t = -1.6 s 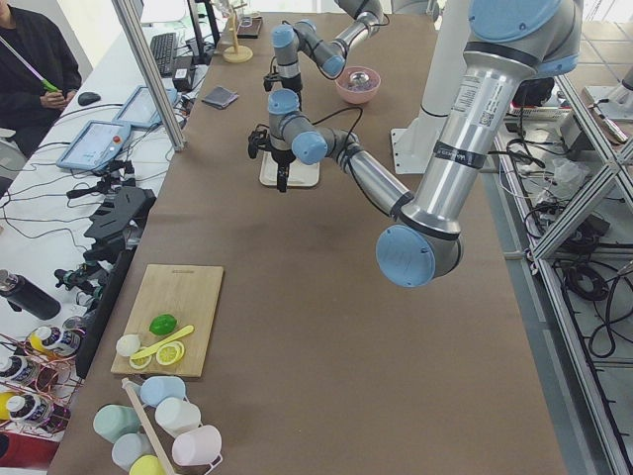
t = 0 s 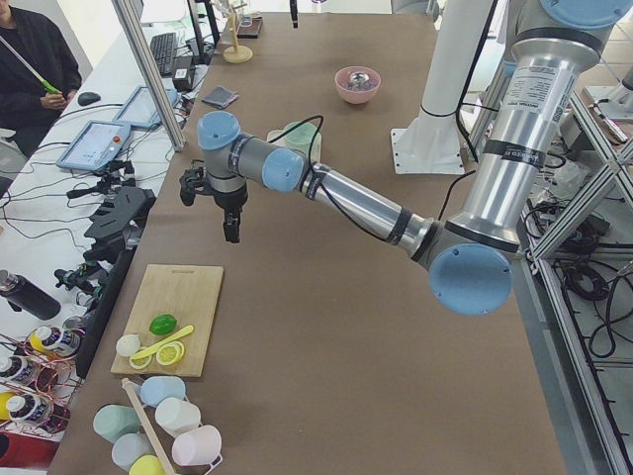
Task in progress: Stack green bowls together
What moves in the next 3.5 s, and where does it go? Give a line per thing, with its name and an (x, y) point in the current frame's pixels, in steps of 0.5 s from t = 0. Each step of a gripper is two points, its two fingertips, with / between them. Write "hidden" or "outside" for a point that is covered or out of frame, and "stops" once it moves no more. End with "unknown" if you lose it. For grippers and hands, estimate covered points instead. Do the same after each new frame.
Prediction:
robot's left gripper: (236, 241)/(239, 213) (242, 278)/(245, 247) (255, 316)/(258, 282) (249, 342)/(255, 305) stops
robot's right gripper: (297, 30)/(296, 21) (313, 13)/(314, 5) (319, 6)/outside (314, 4)/outside stops

